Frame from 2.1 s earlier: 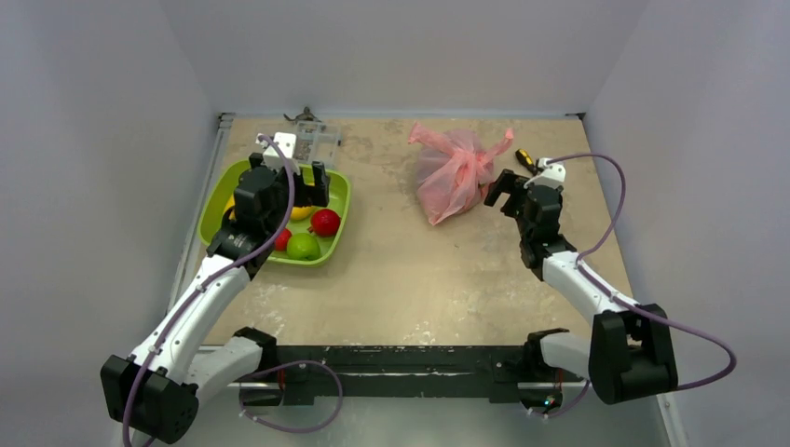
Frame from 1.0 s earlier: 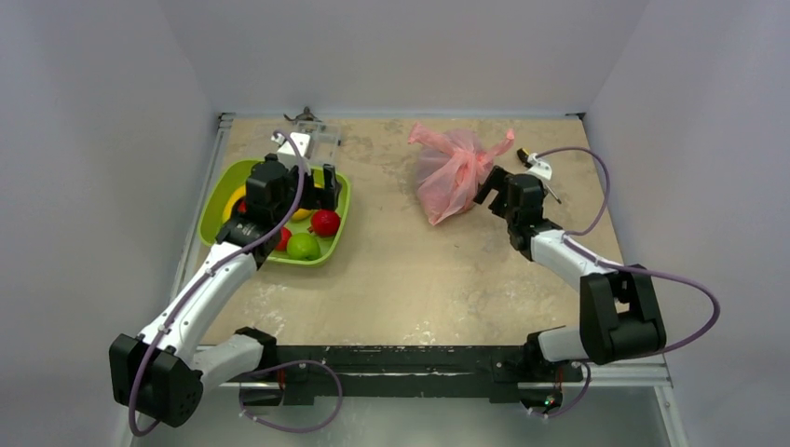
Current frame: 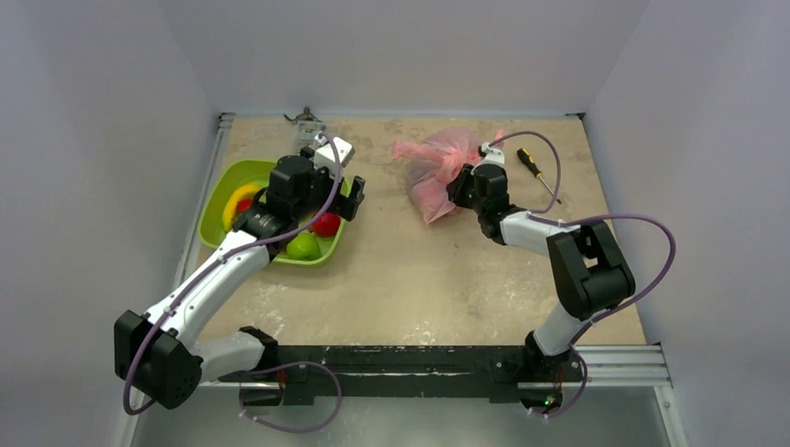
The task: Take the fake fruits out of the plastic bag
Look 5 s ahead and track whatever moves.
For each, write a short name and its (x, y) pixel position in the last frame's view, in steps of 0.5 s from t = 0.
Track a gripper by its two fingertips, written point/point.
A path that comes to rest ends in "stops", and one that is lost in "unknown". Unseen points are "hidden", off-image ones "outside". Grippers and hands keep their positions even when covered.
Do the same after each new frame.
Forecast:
pink plastic bag: (443, 173) (433, 174) (416, 207) (411, 247) (413, 252) (413, 254) (410, 256) (412, 257) (412, 258) (394, 240) (404, 247)
robot's left gripper: (330, 175)/(363, 195) (333, 172)/(366, 194) (341, 173)/(372, 196) (382, 198)/(404, 216) (394, 223)/(415, 233) (409, 234)/(411, 235) (410, 233)/(411, 234) (410, 231)/(411, 232) (404, 225)/(405, 225) (395, 210)/(396, 210) (400, 214)/(401, 214)
robot's right gripper: (448, 186)/(454, 187) (433, 190)/(434, 190) (417, 226)/(418, 226) (420, 268)/(421, 268) (428, 272)/(429, 272) (429, 263)/(436, 261) (419, 238)/(432, 235) (419, 243)/(422, 243) (437, 251)/(438, 251) (450, 260)/(453, 260) (418, 238)/(431, 234)

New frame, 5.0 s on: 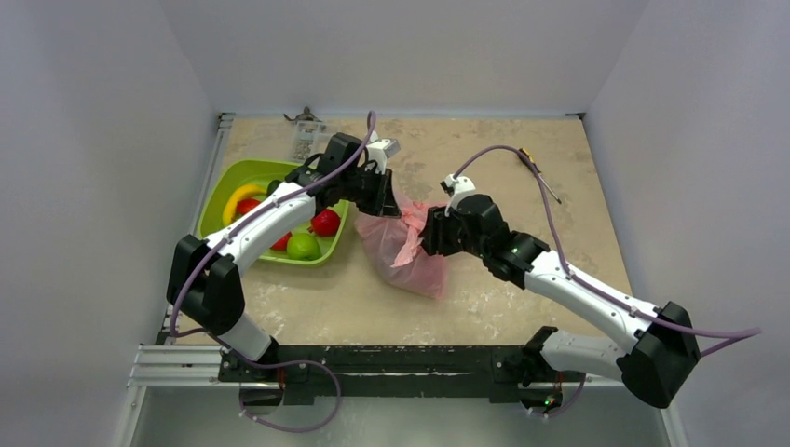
pink plastic bag: (404, 247) (408, 244) (411, 243) (411, 243) (414, 238) (431, 242) (443, 244) (434, 251) (427, 256) (420, 248) (418, 248)
robot's left gripper: (400, 214)/(401, 214) (402, 215)/(403, 215) (399, 214)/(400, 214) (402, 216)/(403, 216) (403, 217)/(404, 217) (396, 213)/(397, 213) (392, 212)/(407, 218) (408, 229)/(425, 241) (411, 232)/(412, 233) (396, 218)/(397, 218) (398, 218)/(399, 218)
robot's right gripper: (418, 238)/(431, 234) (438, 225)/(439, 225) (482, 246)/(482, 247) (441, 229)/(455, 227) (430, 226)/(443, 222) (464, 224)/(465, 224) (469, 230)/(470, 230) (438, 240)/(439, 240) (429, 247)/(430, 247) (463, 245)/(464, 245) (430, 229)/(453, 223)

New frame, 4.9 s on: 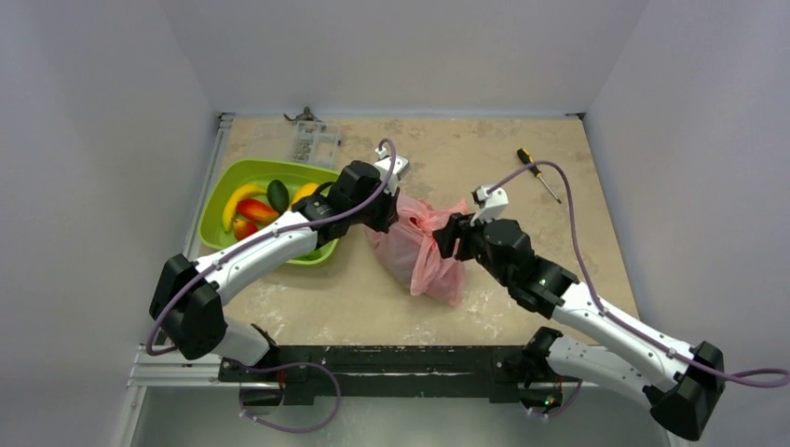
robot's left gripper: (397, 217)/(398, 218) (400, 220)/(401, 221) (399, 220)/(400, 220) (397, 218)/(398, 218) (387, 207)/(388, 207) (387, 191)/(418, 207) (404, 215)/(428, 230) (418, 228)/(419, 229) (399, 205)/(400, 206) stops
robot's right gripper: (435, 232)/(456, 227) (418, 229)/(438, 220) (425, 224)/(440, 218) (434, 220)/(436, 220) (455, 222)/(456, 222) (435, 233)/(436, 232) (432, 238)/(433, 238) (426, 241)/(427, 241) (445, 236)/(446, 236) (427, 224)/(444, 215) (421, 230)/(426, 227)

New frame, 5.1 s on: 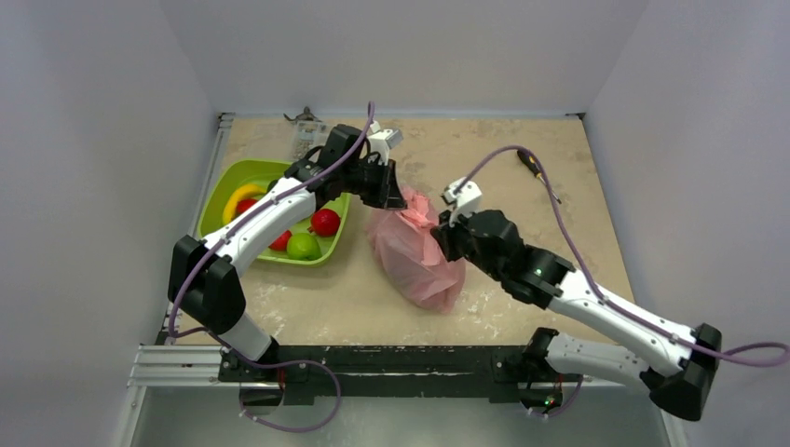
pink plastic bag: (416, 251) (431, 263) (421, 266) (425, 266) (422, 253) (428, 248) (422, 247) (422, 247) (425, 245) (436, 227) (435, 201)
robot's left gripper: (404, 205)/(405, 205) (400, 196)/(401, 196) (396, 193)/(416, 214) (387, 190)/(403, 213) (366, 167)/(367, 168) (370, 161)/(371, 161) (377, 167)/(378, 167) (377, 167)/(378, 167) (377, 167)/(377, 167) (395, 130)/(396, 130) (396, 142)/(403, 136)
robot's right gripper: (433, 229)/(435, 229) (475, 244)/(476, 243) (453, 242)/(454, 242) (453, 244)/(454, 244) (473, 245)/(475, 245) (473, 241)/(487, 239) (416, 228)/(445, 209) (399, 252)/(421, 221) (434, 213)/(435, 212) (487, 160)/(489, 159) (420, 198)/(421, 196)

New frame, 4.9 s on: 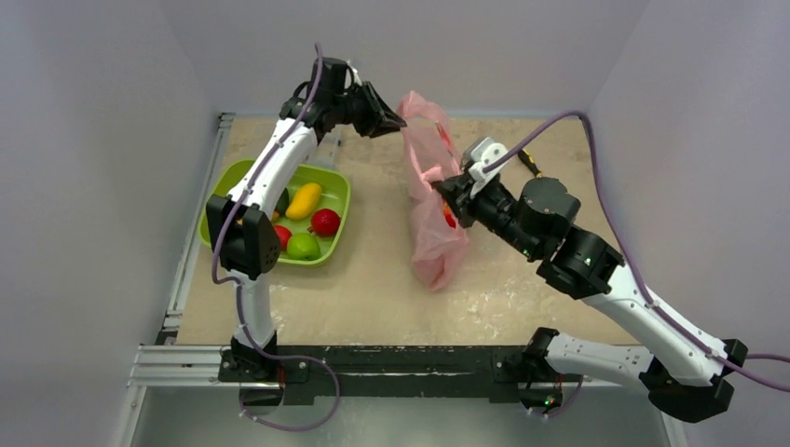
pink plastic bag: (434, 195) (439, 226) (440, 238) (439, 244) (438, 249) (432, 252) (424, 255) (417, 257) (416, 269) (417, 268) (416, 276)
red fake fruit: (448, 217) hidden hidden hidden (442, 254) hidden hidden hidden (421, 262) stops
robot's left gripper: (401, 128)/(405, 124) (332, 216)/(356, 210) (373, 270)/(387, 266) (397, 263)/(409, 260) (412, 285)/(414, 286) (412, 304)/(413, 305) (384, 263)/(384, 263) (366, 245)/(367, 245) (374, 313)/(380, 318) (336, 237)/(373, 257) (394, 233)/(422, 256)
robot's right gripper: (434, 182)/(435, 181) (380, 285)/(382, 280) (374, 285)/(376, 280) (383, 293)/(396, 272) (435, 233)/(466, 228) (439, 263)/(468, 262) (453, 220)/(455, 220) (459, 205)/(460, 205) (449, 243)/(476, 243) (445, 255)/(477, 264) (427, 289)/(456, 295)

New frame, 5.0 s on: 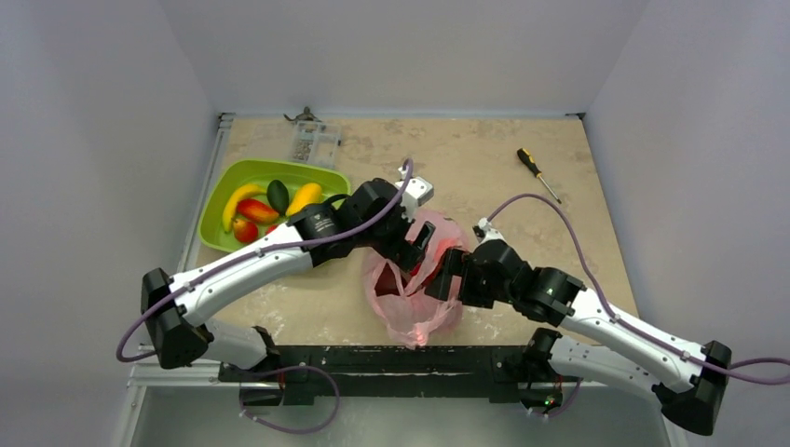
pink plastic bag: (416, 277) (411, 257) (412, 218) (412, 215) (413, 217) (413, 219) (413, 237) (411, 230) (410, 230) (409, 240) (410, 244)
red fake fruit: (423, 268) (422, 258) (425, 224) (417, 225) (415, 225) (416, 224) (416, 226) (412, 222) (414, 221) (418, 222) (426, 227)
robot's left gripper: (394, 232)/(423, 256) (396, 196)/(397, 197) (399, 134)/(400, 134) (357, 139)/(387, 150) (354, 211)/(384, 229) (377, 260)/(391, 265) (371, 308)/(380, 310) (370, 318)/(379, 321) (363, 314)/(386, 323) (365, 290)/(396, 312) (414, 259)/(429, 266)
robot's right gripper: (427, 289)/(457, 295) (442, 277)/(443, 277) (443, 224)/(444, 224) (421, 277)/(432, 275) (413, 271)/(435, 269) (414, 274)/(428, 273) (427, 251)/(456, 253) (405, 189)/(439, 185) (418, 173)/(451, 173) (415, 233)/(451, 227) (443, 242)/(446, 242)

